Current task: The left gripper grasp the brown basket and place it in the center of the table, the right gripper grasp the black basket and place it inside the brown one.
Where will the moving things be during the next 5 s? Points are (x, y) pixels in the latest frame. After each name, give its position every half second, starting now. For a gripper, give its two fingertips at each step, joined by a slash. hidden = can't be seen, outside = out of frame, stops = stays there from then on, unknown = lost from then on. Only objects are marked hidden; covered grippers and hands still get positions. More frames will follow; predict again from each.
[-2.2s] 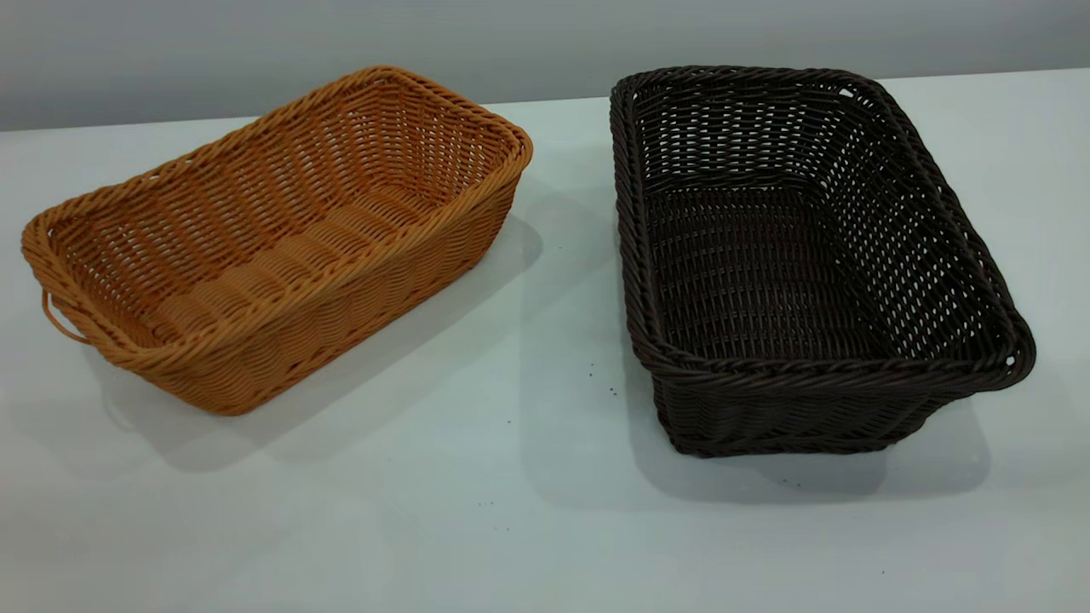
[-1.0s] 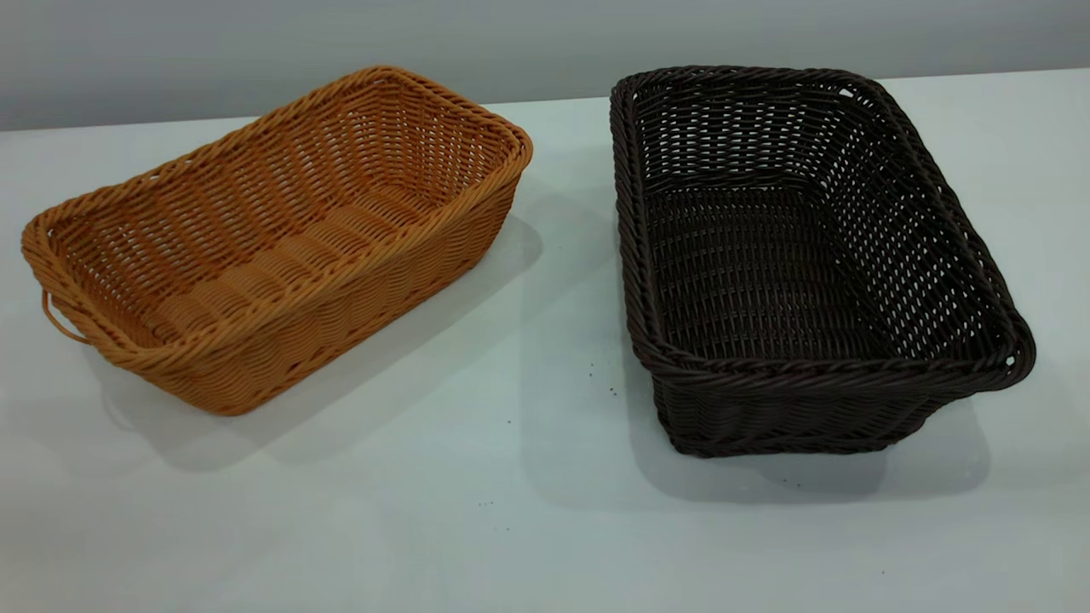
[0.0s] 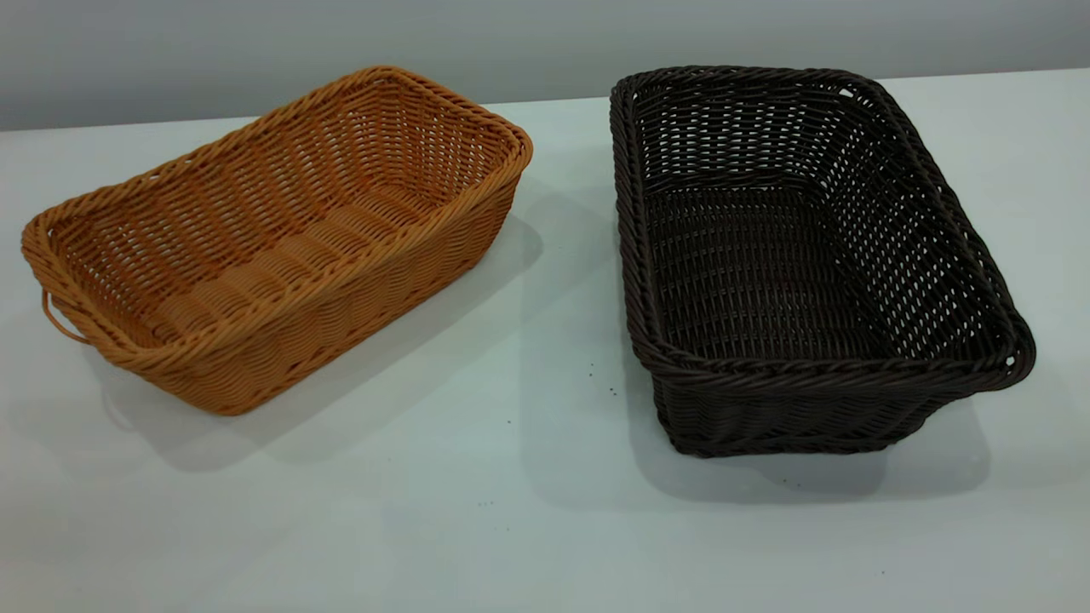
robot's left gripper: outside outside outside outside/(54, 93) (50, 72)/(112, 92) (52, 74)/(114, 95) (62, 80)/(124, 96) (66, 89)/(126, 105) stops
robot's right gripper: outside outside outside outside outside (951, 40)/(986, 127) (832, 258)/(865, 327) (830, 321)/(855, 384) (825, 365)/(853, 425) (778, 399)/(808, 456) (784, 426)/(813, 480)

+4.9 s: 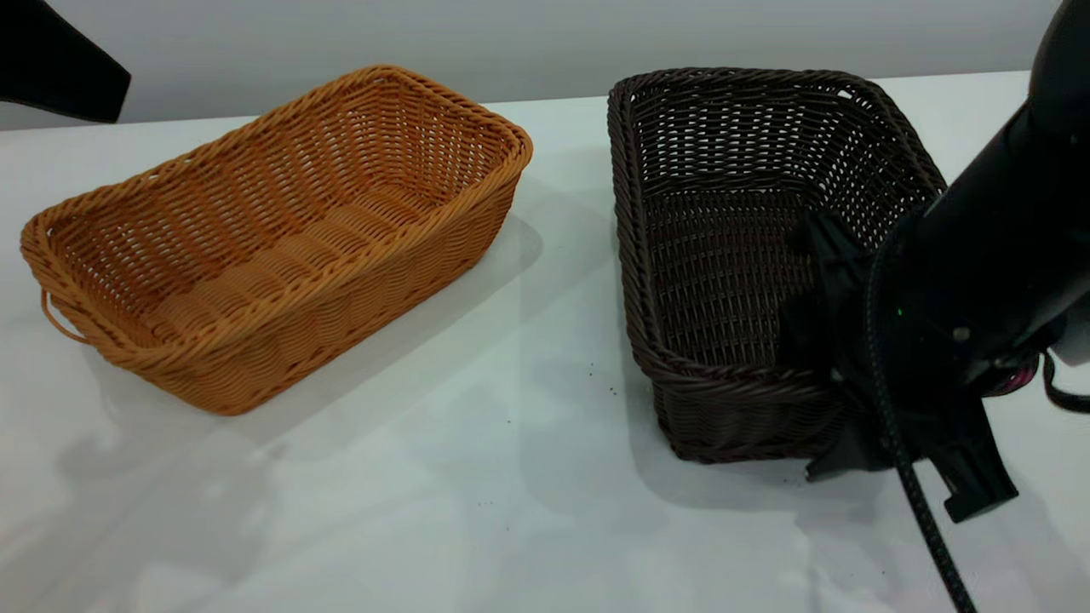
brown wicker basket: (286, 238) (286, 238) (286, 238) (286, 238) (286, 238) (286, 238) (290, 238) (411, 279) (525, 342) (531, 346) (535, 364)
black wicker basket: (800, 264) (777, 263) (762, 257) (775, 214) (790, 146) (751, 56) (715, 0) (691, 36) (634, 7) (617, 0) (606, 0)
robot's left gripper: (67, 95)/(127, 111) (68, 98)/(128, 114) (85, 152)/(140, 172) (156, 229)/(204, 257) (279, 225)/(319, 258) (323, 255)/(361, 286) (356, 308)/(368, 319) (436, 407)/(441, 420) (505, 500)/(506, 517) (505, 510)/(505, 528) (509, 527)/(510, 549)
robot's right gripper: (780, 415)/(809, 470) (770, 406)/(788, 440) (764, 392)/(780, 425) (800, 345)/(818, 377) (827, 264)/(848, 296) (798, 157)/(822, 188) (782, 56)/(808, 84) (805, 93)/(837, 116) (797, 46)/(833, 63) (800, 7)/(837, 22) (804, 15)/(841, 28)

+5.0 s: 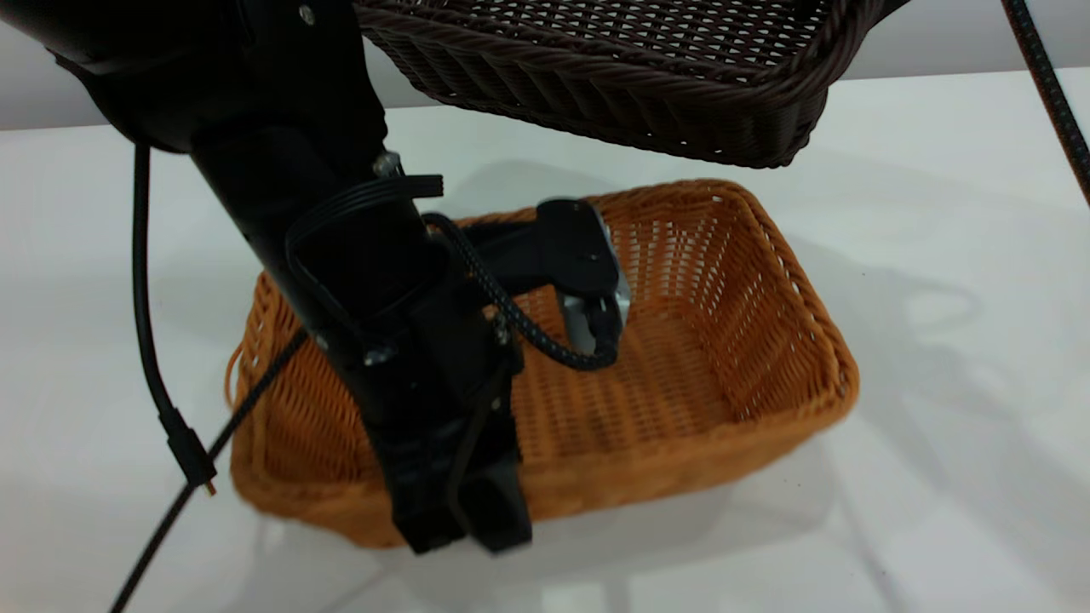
brown wicker basket: (535, 364) (534, 373) (533, 373) (533, 373) (533, 373) (532, 373) (516, 378) (521, 384) (547, 404) (575, 410) (579, 413)
black wicker basket: (606, 0) (603, 0) (603, 0) (578, 27) (473, 99) (488, 245) (499, 307) (512, 315) (535, 342) (567, 350) (574, 352)
robot's left gripper: (509, 527)/(510, 549) (520, 463)/(531, 558) (551, 345)/(564, 453) outside/(576, 79) outside outside stops
robot's right gripper: (804, 15)/(841, 28) (806, 19)/(843, 31) (804, 17)/(842, 29) (803, 43)/(840, 49) (733, 100)/(768, 107) (717, 231)/(749, 234) (710, 288)/(740, 290) (731, 292)/(760, 291) (722, 308)/(766, 304) (723, 322)/(799, 312) (721, 307)/(794, 300)

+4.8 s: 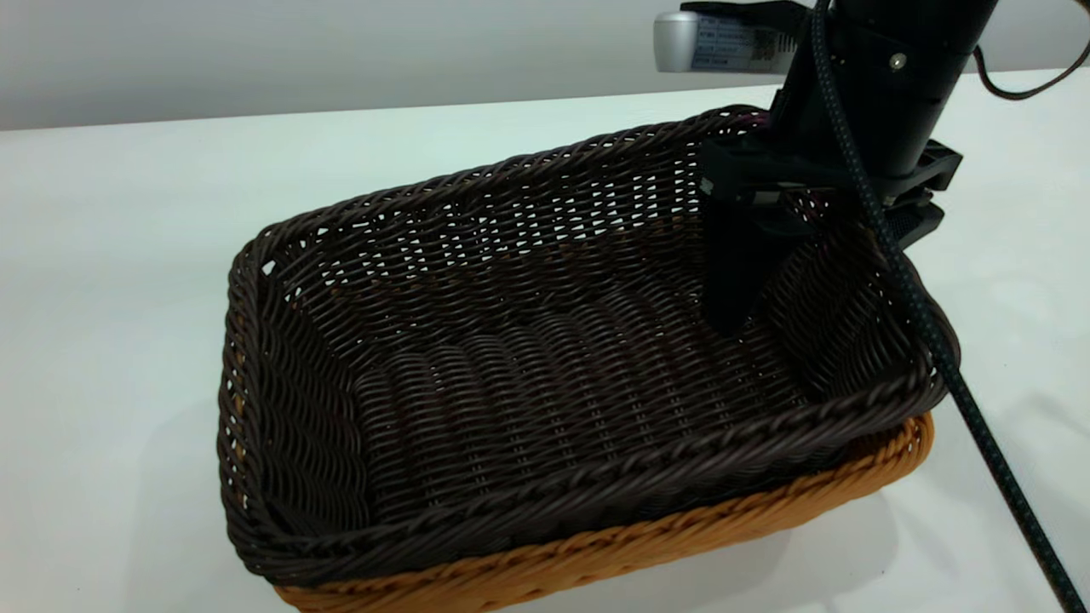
robot's right gripper: (721, 318)/(796, 311) (721, 297)/(793, 289) (769, 304)/(838, 285) (754, 201)/(823, 187) (747, 56)/(811, 50) outside outside stops

